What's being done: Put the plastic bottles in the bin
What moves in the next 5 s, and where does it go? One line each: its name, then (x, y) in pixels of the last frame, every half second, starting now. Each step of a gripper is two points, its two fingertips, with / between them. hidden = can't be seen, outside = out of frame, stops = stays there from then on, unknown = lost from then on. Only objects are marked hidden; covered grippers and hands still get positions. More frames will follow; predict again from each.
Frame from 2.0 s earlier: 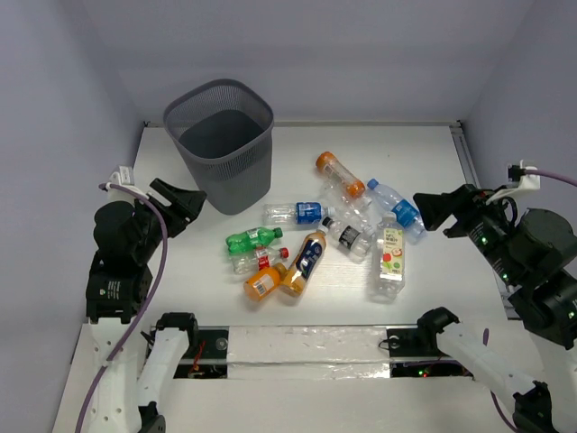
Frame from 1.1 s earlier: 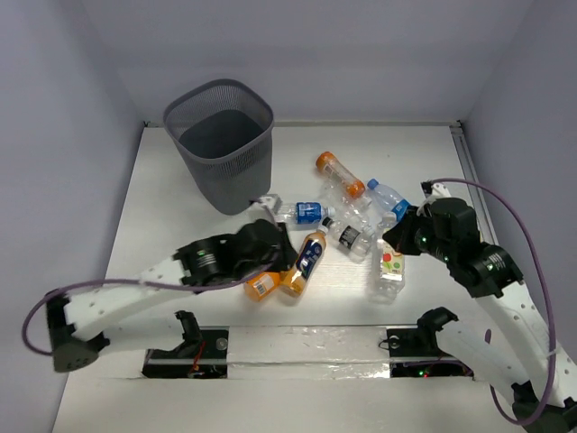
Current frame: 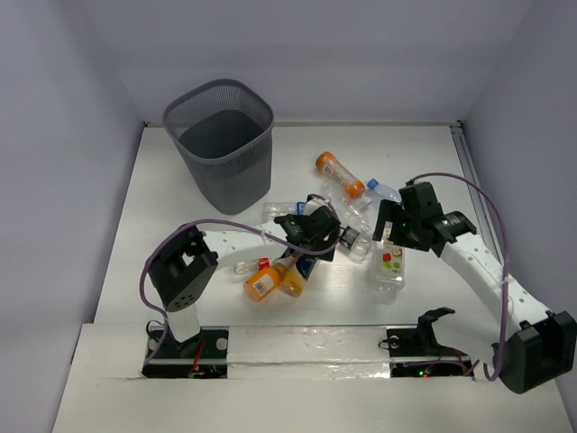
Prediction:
orange bottle with navy label: (305, 262) (306, 264) (307, 259) (273, 156) (224, 92) (222, 141) (228, 163) hidden hidden hidden hidden
large clear bottle with fruit label: (389, 259) (389, 259) (389, 259) (393, 246) (388, 206) (338, 122) (256, 65) (232, 136) (230, 143) stops
left gripper: (312, 244)/(332, 261) (305, 252)/(328, 263) (300, 249)/(324, 257) (264, 148)/(287, 148) (216, 90)/(238, 82) (204, 96)/(222, 85) (204, 155)/(213, 145) (223, 178)/(233, 166) (252, 241)/(263, 235) (255, 268)/(284, 274) (237, 275)/(280, 287)
right gripper: (375, 240)/(397, 244) (374, 242)/(401, 247) (373, 244)/(402, 248) (377, 236)/(403, 243) (373, 199)/(396, 213) (325, 117)/(351, 134) (248, 54)/(276, 77) (228, 70)/(256, 88) (310, 153)/(318, 161) (327, 231)/(348, 239) (336, 241)/(362, 240)

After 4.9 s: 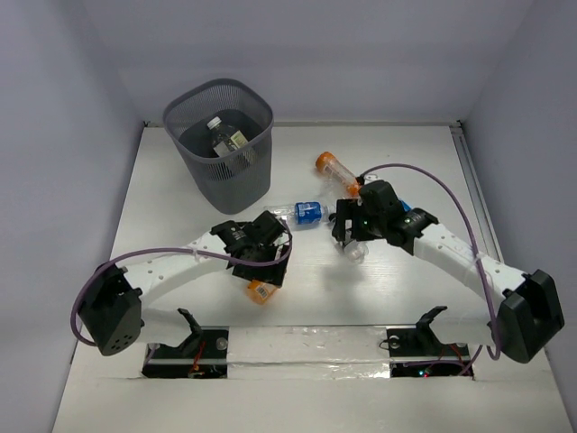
small orange juice bottle: (266, 284) (269, 282) (276, 269) (297, 195) (263, 166) (244, 154) (245, 160) stops
clear bottle with black label: (347, 239) (346, 237) (342, 235) (343, 225) (323, 176) (281, 119) hidden hidden hidden hidden hidden
left gripper: (237, 274)/(280, 287) (238, 278)/(280, 290) (250, 269)/(283, 277) (278, 208)/(300, 206) (237, 157)/(260, 151) (206, 144)/(226, 135) (214, 179)/(225, 170) (246, 216)/(261, 214) (234, 234)/(269, 237) (224, 235)/(265, 243) (226, 236)/(266, 246)
right gripper: (335, 240)/(362, 240) (336, 247)/(362, 244) (336, 249)/(358, 247) (337, 240)/(358, 242) (317, 191)/(337, 196) (272, 133)/(293, 141) (251, 118)/(265, 124) (316, 181)/(321, 184) (336, 228)/(339, 230) (335, 237)/(338, 239) (329, 239)/(336, 241)

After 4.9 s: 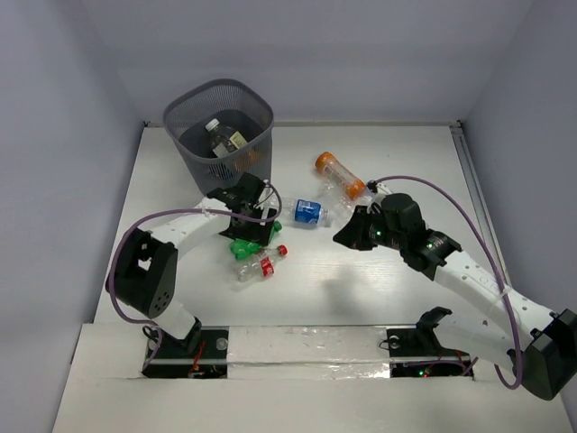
green soda bottle: (254, 241) (256, 243) (250, 199) (232, 128) (222, 136) (229, 156) stops
clear bottle with red label: (261, 264) (266, 273) (266, 274) (264, 272) (268, 275) (274, 269) (255, 172) (234, 81) hidden hidden hidden
left gripper: (225, 235)/(267, 245) (231, 241)/(264, 249) (233, 209)/(259, 210) (223, 151)/(245, 145) (206, 124)/(231, 115) (204, 141)/(225, 129) (192, 160)/(204, 146) (198, 176)/(206, 163) (245, 202)/(257, 193) (277, 223)/(299, 205) (274, 232)/(305, 197)
right gripper: (333, 238)/(336, 240) (317, 245)/(337, 247) (287, 254)/(314, 255) (257, 264)/(282, 263) (257, 270)/(282, 269) (262, 264)/(286, 263) (244, 164)/(266, 172) (224, 78)/(246, 95) (276, 119)/(292, 128) (353, 182)/(356, 186) (353, 226)/(356, 229)

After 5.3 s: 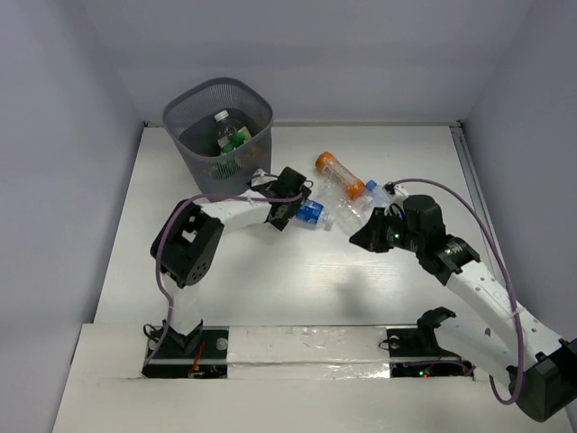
blue-label bottle with white cap: (300, 209) (300, 215) (296, 219) (273, 189) (231, 131) (209, 107) (220, 149) (223, 155) (223, 155) hidden (221, 154)
clear unlabelled bottle: (347, 212) (347, 212) (347, 212) (347, 212) (341, 220) (333, 218) (312, 165) (247, 99) (220, 119) (217, 127) (217, 129)
left gripper: (280, 230)/(309, 191) (282, 229)/(308, 198) (279, 228)/(306, 207) (261, 196)/(279, 178) (219, 138)/(236, 121) (196, 109)/(214, 92) (193, 123)/(215, 104) (189, 117)/(199, 89) (211, 128)/(222, 102) (273, 158)/(280, 146) (282, 198)/(286, 193)
right gripper: (349, 239)/(352, 242) (341, 240)/(357, 247) (337, 208)/(352, 212) (335, 184)/(360, 186) (328, 209)/(353, 208) (320, 219)/(345, 217) (302, 170)/(324, 173) (233, 97)/(257, 112) (233, 106)/(259, 123) (338, 137)/(352, 145) (334, 166)/(359, 165)

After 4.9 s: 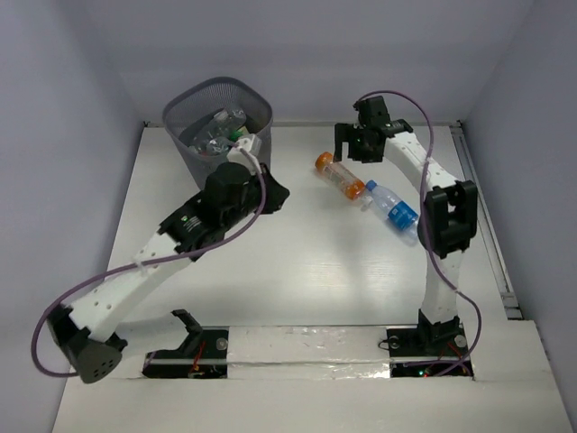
orange bottle with pale label: (343, 178) (330, 183) (328, 153) (281, 102) (220, 108) (206, 120) stops
blue-label bottle with blue cap: (398, 210) (398, 210) (398, 210) (398, 210) (398, 210) (398, 210) (398, 210) (390, 213) (362, 152) (271, 64) (255, 94)
left gripper: (285, 198)/(289, 192) (269, 201)/(274, 196) (241, 183)/(246, 176) (220, 167)/(225, 159) (219, 167)/(224, 160) (216, 169)/(221, 162) (222, 185)/(226, 178) (217, 188)/(222, 181) (221, 181)/(225, 175) (223, 167)/(226, 160) (225, 167)/(228, 161)
right gripper: (336, 161)/(362, 161) (323, 184)/(347, 180) (319, 164)/(340, 163) (266, 109)/(289, 119) (227, 103)/(253, 121) (291, 115)/(299, 120) (367, 190)/(395, 190) (374, 213)/(401, 207) (350, 157)/(373, 158) (255, 65)/(278, 83) (238, 92)/(261, 108)

